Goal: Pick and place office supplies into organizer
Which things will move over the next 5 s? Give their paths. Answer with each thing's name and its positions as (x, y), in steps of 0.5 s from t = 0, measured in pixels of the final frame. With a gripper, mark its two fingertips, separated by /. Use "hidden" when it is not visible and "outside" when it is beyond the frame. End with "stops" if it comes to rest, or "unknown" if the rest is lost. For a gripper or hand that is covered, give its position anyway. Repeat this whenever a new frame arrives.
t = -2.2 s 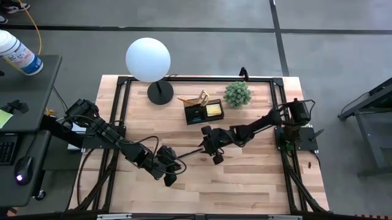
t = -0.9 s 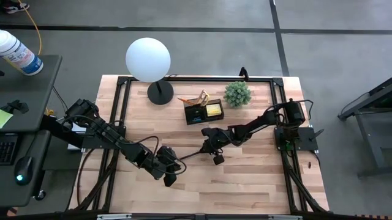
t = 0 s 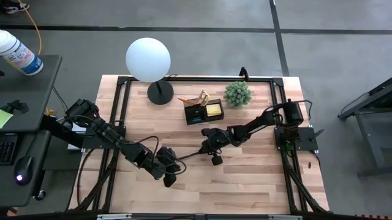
black pen: (190, 155) (196, 142) (200, 122) (199, 102) hidden hidden hidden hidden hidden (196, 105) hidden
robot's right gripper: (203, 154)/(203, 153) (205, 143)/(204, 142) (212, 122)/(212, 121) (212, 99)/(212, 98) (207, 100)/(207, 99) (209, 101)/(209, 100) (208, 101)/(208, 100) (204, 101)/(204, 96) (204, 100)/(204, 95) (205, 108)/(205, 108) (204, 126)/(204, 126)

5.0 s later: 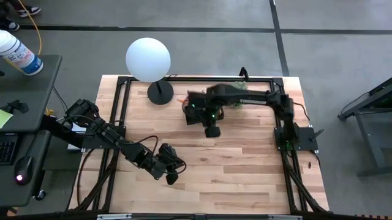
robot's left gripper: (183, 163)/(184, 165) (183, 163)/(184, 164) (199, 149)/(199, 151) (205, 136)/(205, 137) (205, 136)/(206, 137) (205, 136)/(206, 137) (205, 136)/(206, 137) (206, 138)/(206, 139) (179, 123)/(179, 123) (163, 123)/(163, 123) (157, 121)/(157, 121)
robot's right gripper: (204, 126)/(204, 126) (216, 141)/(216, 141) (228, 141)/(228, 141) (235, 141)/(235, 141) (243, 139)/(243, 139) (247, 139)/(247, 139) (246, 128)/(246, 128) stops

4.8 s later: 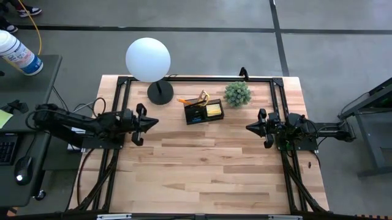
black computer mouse: (23, 170) (23, 170) (23, 170) (23, 170) (23, 170) (23, 170) (19, 172) (9, 177) (5, 180) (8, 181) (10, 182)

